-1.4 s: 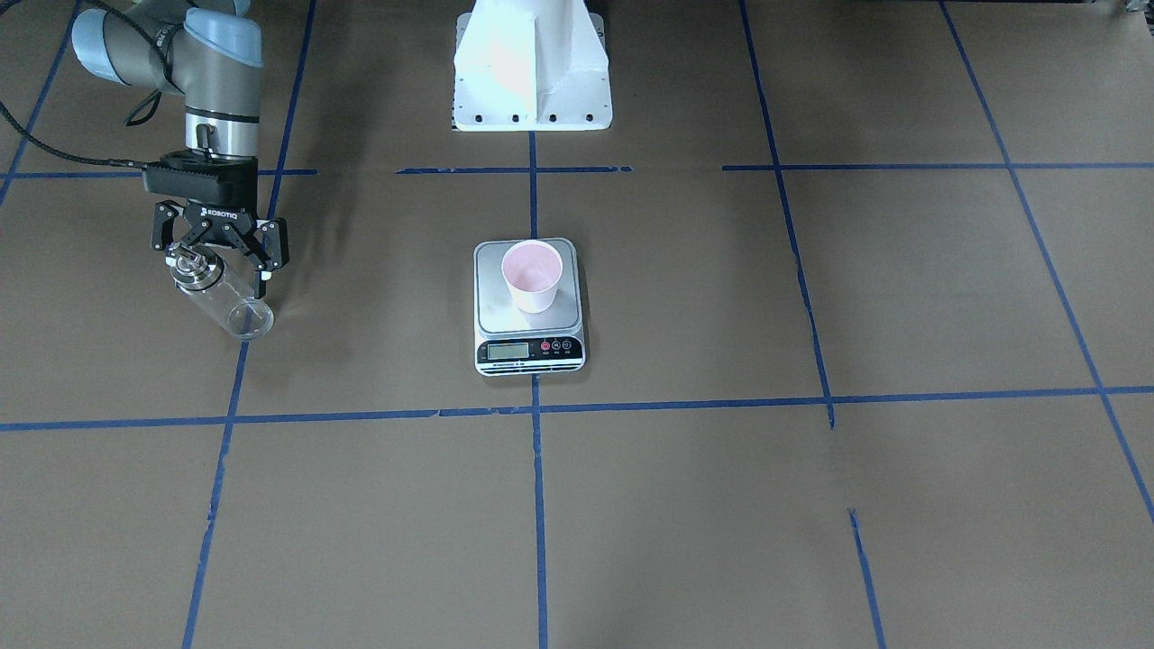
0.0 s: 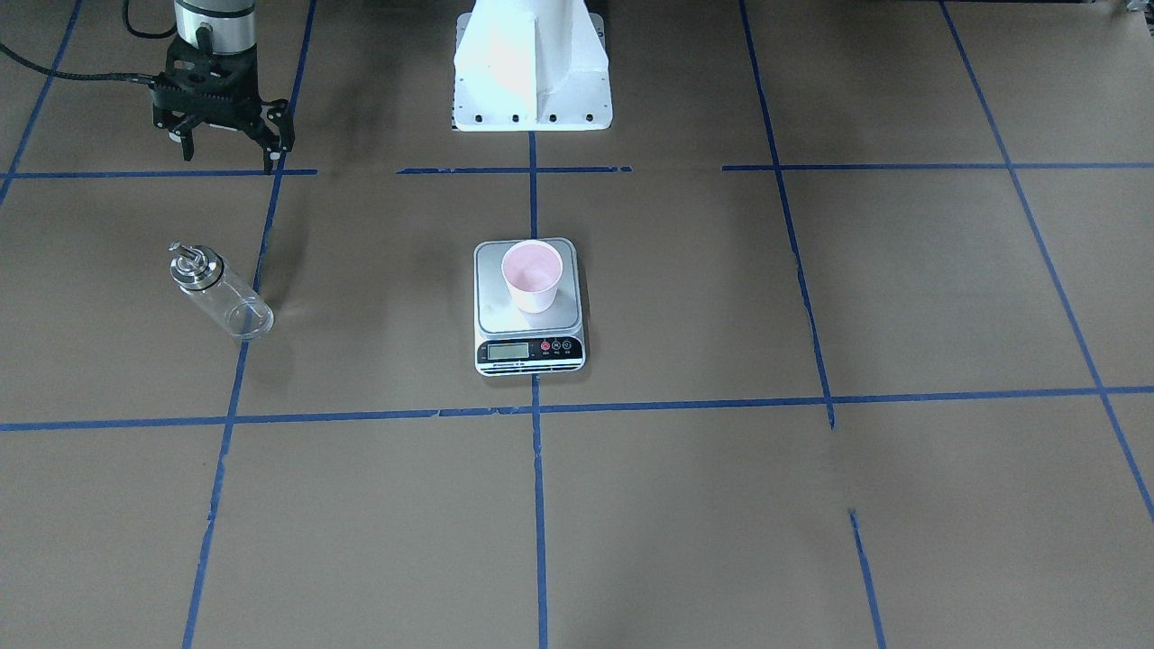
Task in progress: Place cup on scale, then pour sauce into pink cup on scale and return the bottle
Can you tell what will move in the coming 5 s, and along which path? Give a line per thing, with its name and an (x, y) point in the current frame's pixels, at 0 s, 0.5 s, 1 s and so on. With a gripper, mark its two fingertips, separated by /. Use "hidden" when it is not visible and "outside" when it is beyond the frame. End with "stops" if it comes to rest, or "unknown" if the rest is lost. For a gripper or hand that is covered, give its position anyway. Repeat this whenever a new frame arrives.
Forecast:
robot's right gripper: (266, 172)/(193, 159) (239, 127)/(157, 120) (137, 122)/(43, 127) outside outside outside outside outside outside outside outside

